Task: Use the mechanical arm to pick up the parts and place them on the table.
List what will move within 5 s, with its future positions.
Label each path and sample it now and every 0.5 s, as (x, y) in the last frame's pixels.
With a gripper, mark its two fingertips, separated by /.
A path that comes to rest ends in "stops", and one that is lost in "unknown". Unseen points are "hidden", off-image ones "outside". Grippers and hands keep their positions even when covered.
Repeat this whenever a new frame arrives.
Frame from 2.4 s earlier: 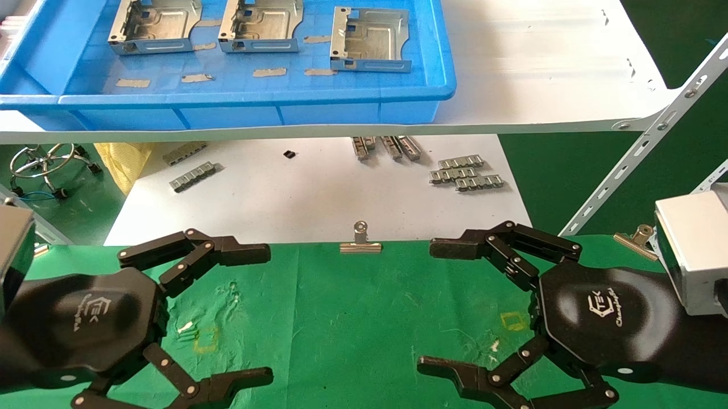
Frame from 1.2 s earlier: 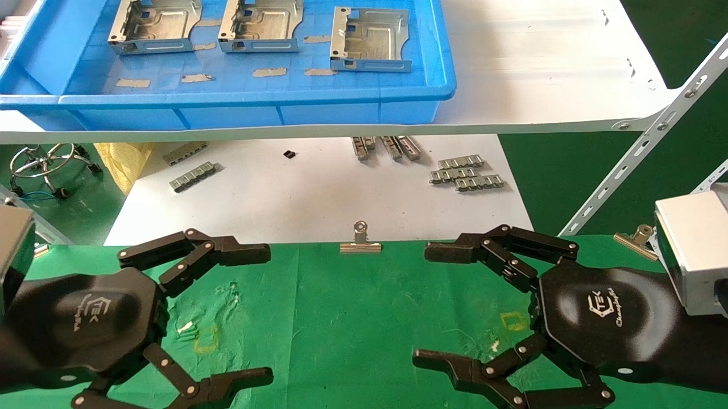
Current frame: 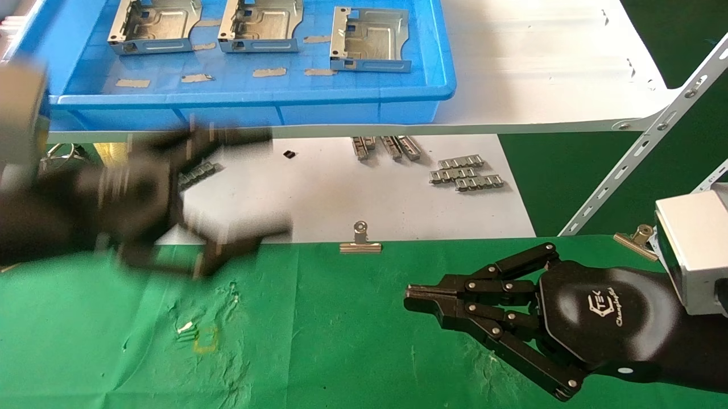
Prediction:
silver metal bracket: (262, 23) (262, 23) (262, 23) (265, 17) (274, 9) (278, 7) (278, 7) (278, 7) (279, 8) hidden (300, 1)
robot's left gripper: (290, 197)/(271, 128) (283, 40)/(247, 8) (256, 30)/(216, 8) (259, 27)/(220, 13) (250, 7)/outside outside outside outside outside outside outside
robot's right gripper: (445, 303)/(446, 292) (445, 300)/(445, 295) (445, 300)/(445, 295) (445, 301)/(446, 294) (447, 313)/(448, 283) (454, 335)/(456, 267) (463, 349)/(464, 259) stops

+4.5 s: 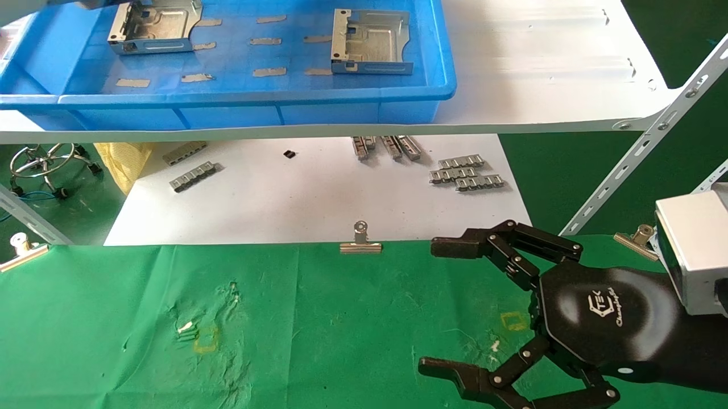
silver metal bracket: hidden (300, 1) (276, 65) (232, 135) (208, 232) (196, 315) (197, 333) (200, 338) stops
robot's left gripper: outside outside (251, 33)/(247, 23) (212, 100)/(209, 90) (202, 198)/(201, 188) (197, 284)/(198, 275) (199, 302)/(200, 294) (205, 303)/(206, 289) (216, 291)/(213, 261) (224, 297)/(217, 251) (247, 295)/(238, 241)

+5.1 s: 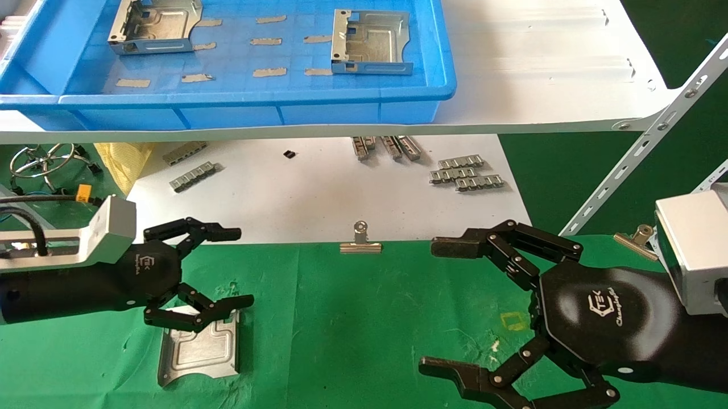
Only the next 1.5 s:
robot's left gripper: (250, 294)/(242, 240) (263, 299)/(254, 236) (267, 328)/(262, 246) (267, 372)/(267, 268)

